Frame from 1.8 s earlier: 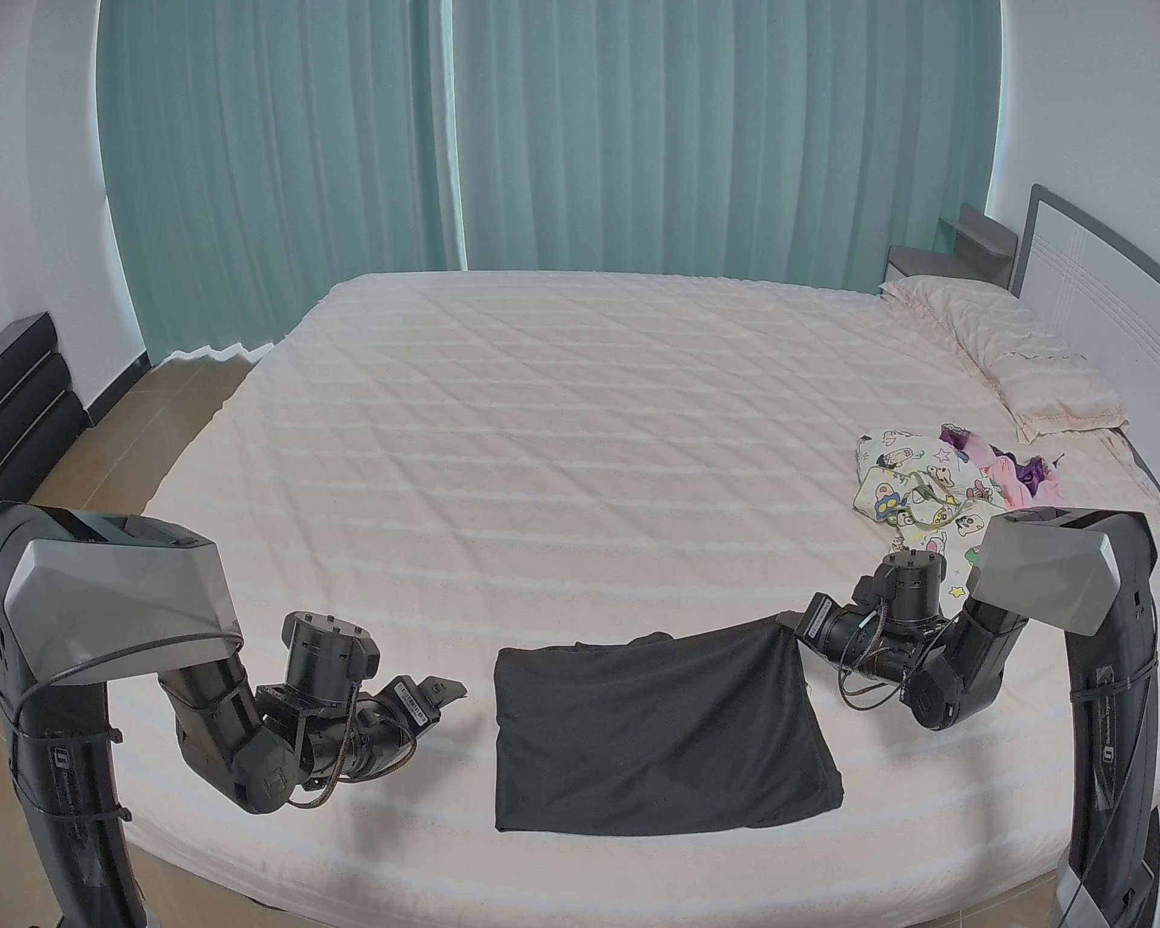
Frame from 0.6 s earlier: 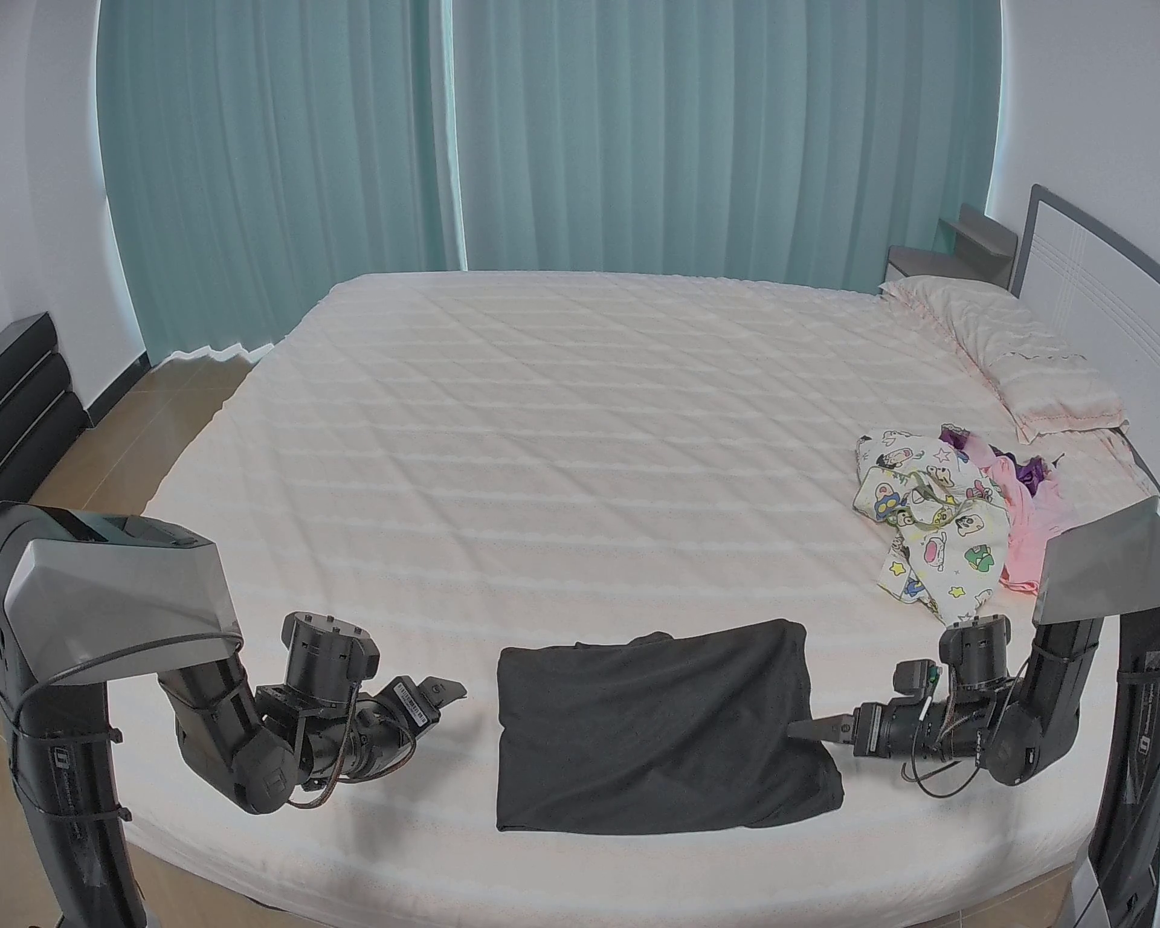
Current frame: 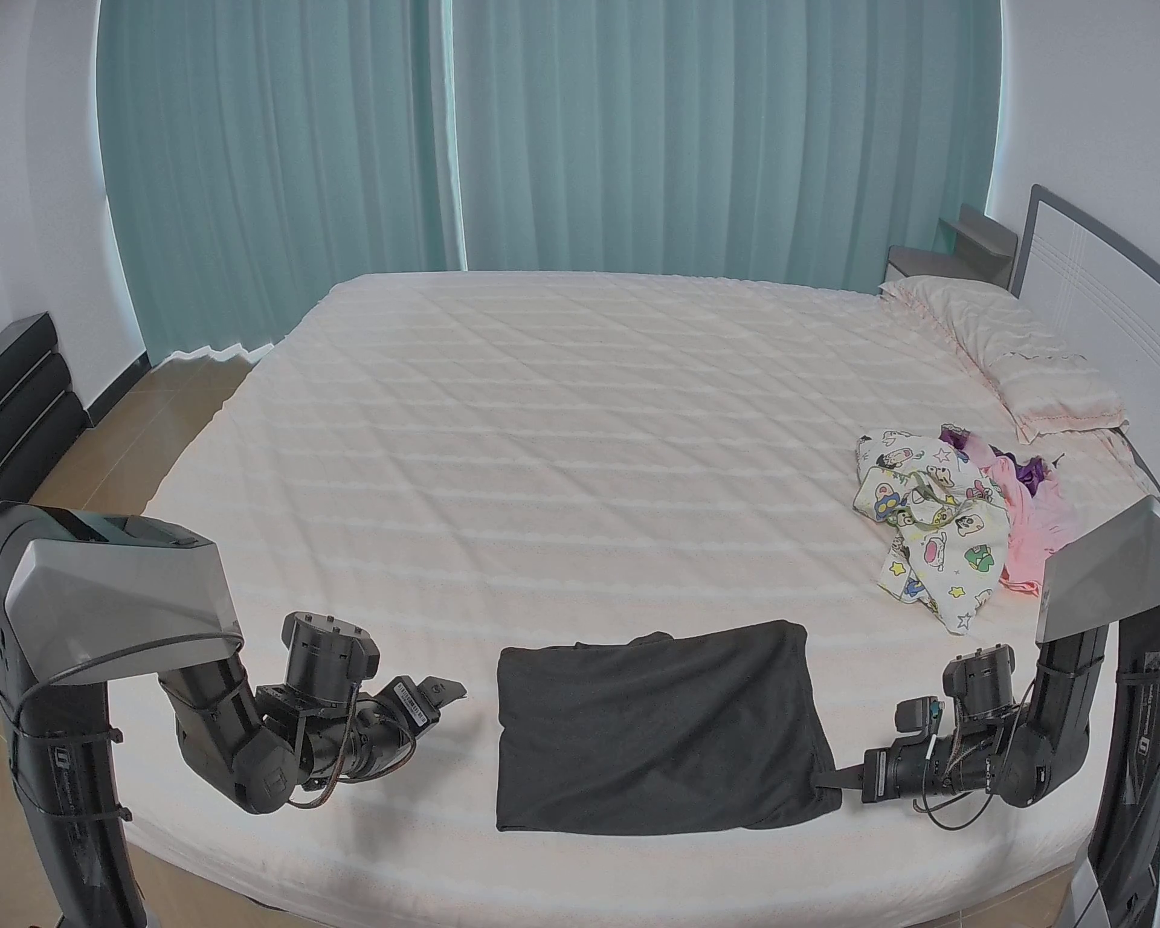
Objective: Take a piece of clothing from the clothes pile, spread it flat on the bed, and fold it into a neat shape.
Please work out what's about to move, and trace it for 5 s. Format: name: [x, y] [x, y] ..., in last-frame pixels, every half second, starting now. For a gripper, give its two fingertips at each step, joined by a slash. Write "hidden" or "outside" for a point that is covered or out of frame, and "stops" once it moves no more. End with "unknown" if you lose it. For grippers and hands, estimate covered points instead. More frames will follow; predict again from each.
black garment: [665, 734] [669, 736] [669, 736] [669, 736] [669, 736] [669, 736] [669, 736] [662, 737] [651, 740] [635, 741] [626, 741]
robot's left gripper: [400, 741]/[461, 691] [401, 741]/[461, 691] [409, 735]/[470, 686] [473, 728]/[549, 704] [492, 734]/[570, 722] [507, 726]/[584, 718] [512, 729]/[587, 724] [520, 724]/[526, 723] [506, 719]/[513, 718] [490, 719]/[496, 718] [474, 719]/[481, 718]
robot's right gripper: [817, 777]/[825, 776] [835, 786]/[838, 786] [825, 779]/[874, 765] [830, 737]/[876, 737] stops

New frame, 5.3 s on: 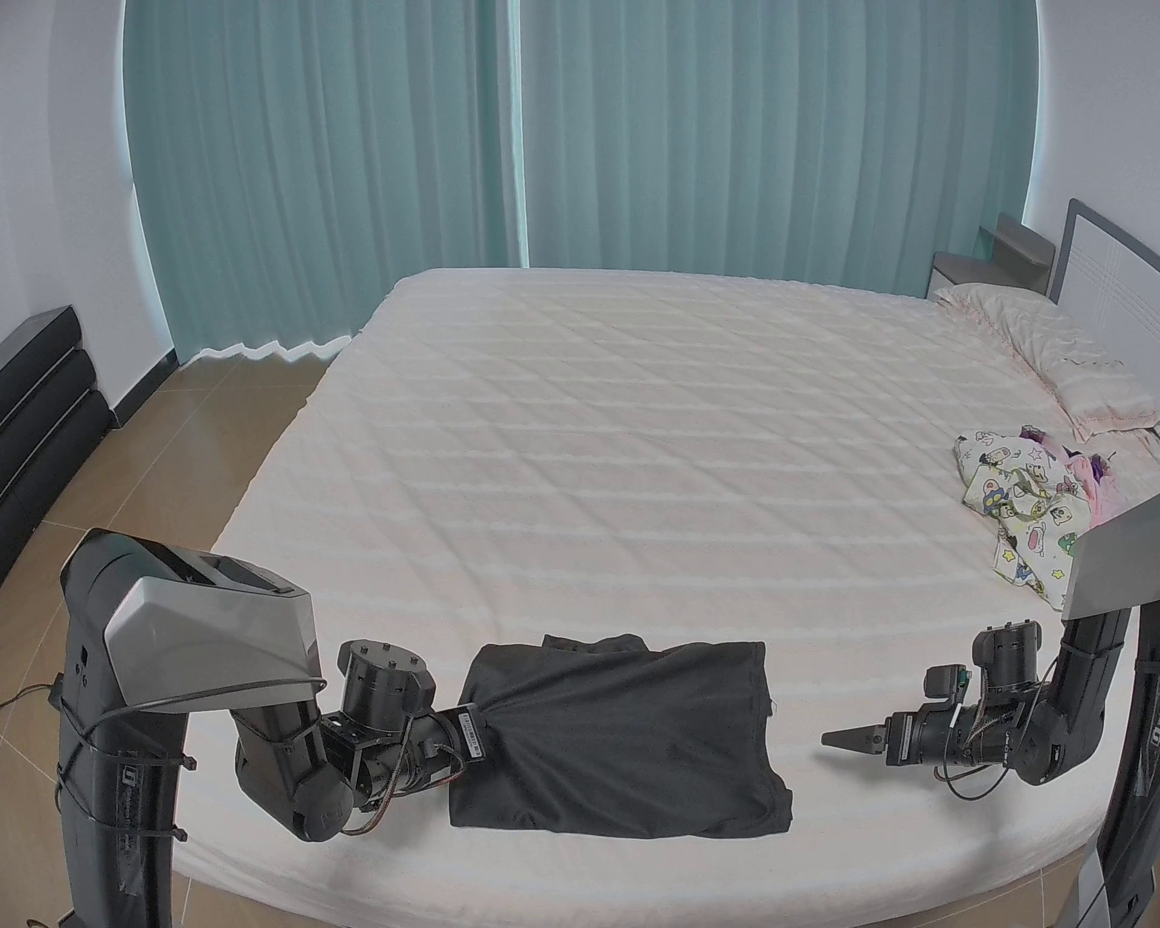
robot's left gripper: [469, 718]/[476, 717] [468, 719]/[475, 718] [440, 735]/[505, 717] [410, 743]/[475, 705] [401, 739]/[464, 700] [399, 741]/[463, 702] [400, 741]/[463, 702] [402, 740]/[464, 700] [402, 741]/[464, 701] [401, 742]/[463, 702] [374, 677]/[436, 633]
robot's right gripper: [825, 735]/[871, 735] [824, 735]/[871, 734] [811, 738]/[857, 740] [741, 778]/[800, 783] [767, 811]/[772, 810] [779, 826]/[801, 820] [767, 753]/[828, 752] [732, 652]/[785, 674] [760, 648]/[763, 650] [747, 634]/[783, 659] [824, 563]/[868, 606]

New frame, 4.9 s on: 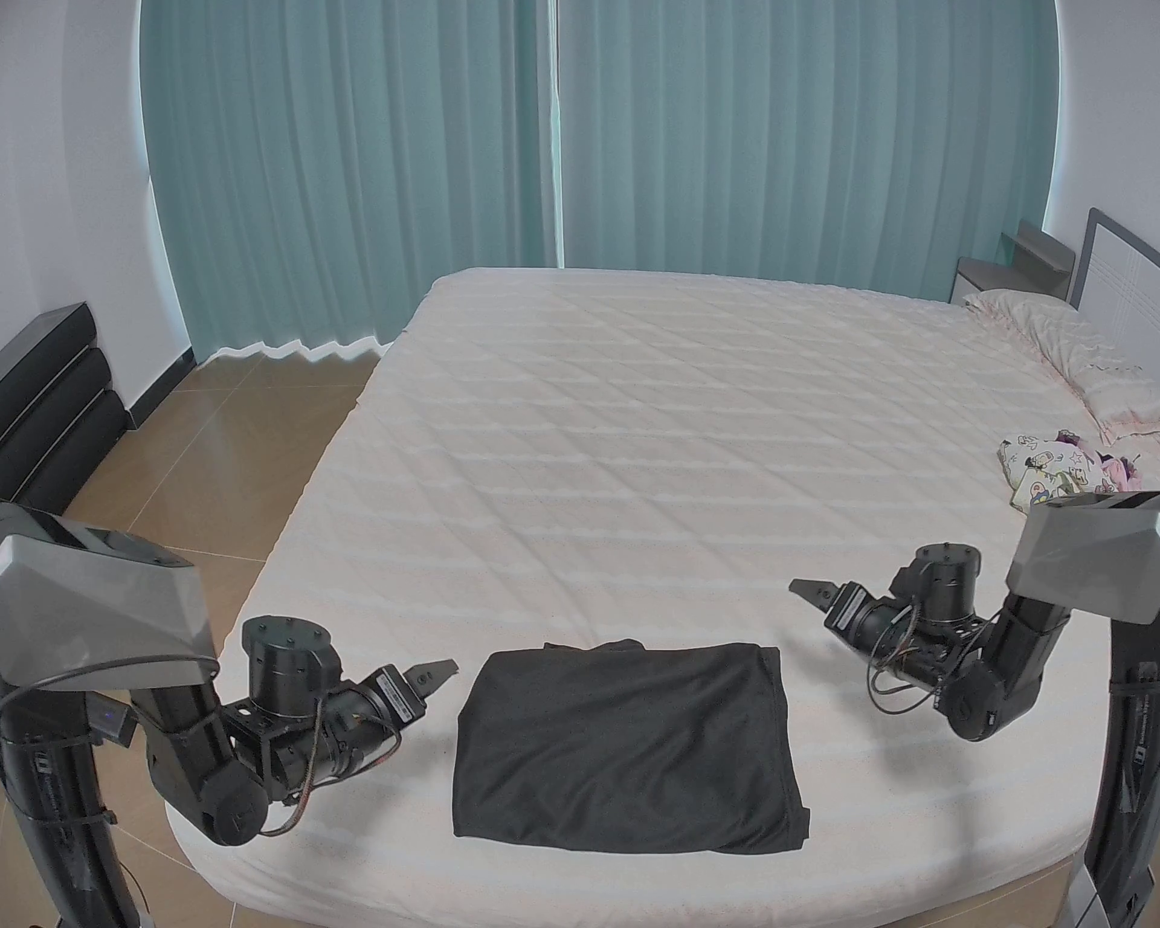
robot's left gripper: [391, 711]/[452, 668] [308, 612]/[376, 577] [175, 633]/[246, 629] [98, 714]/[169, 737] [65, 767]/[131, 794] [46, 770]/[111, 787] [32, 772]/[106, 792] [8, 770]/[82, 781] [54, 772]/[137, 816] [63, 776]/[146, 825] [63, 776]/[146, 825]
robot's right gripper: [794, 585]/[839, 625] [918, 531]/[958, 574] [1034, 610]/[1068, 629] [1056, 771]/[1096, 751] [1075, 790]/[1115, 760] [1076, 793]/[1130, 749] [1064, 814]/[1126, 752] [1069, 808]/[1138, 745] [1088, 786]/[1154, 737] [1105, 766]/outside [1086, 788]/[1151, 740]

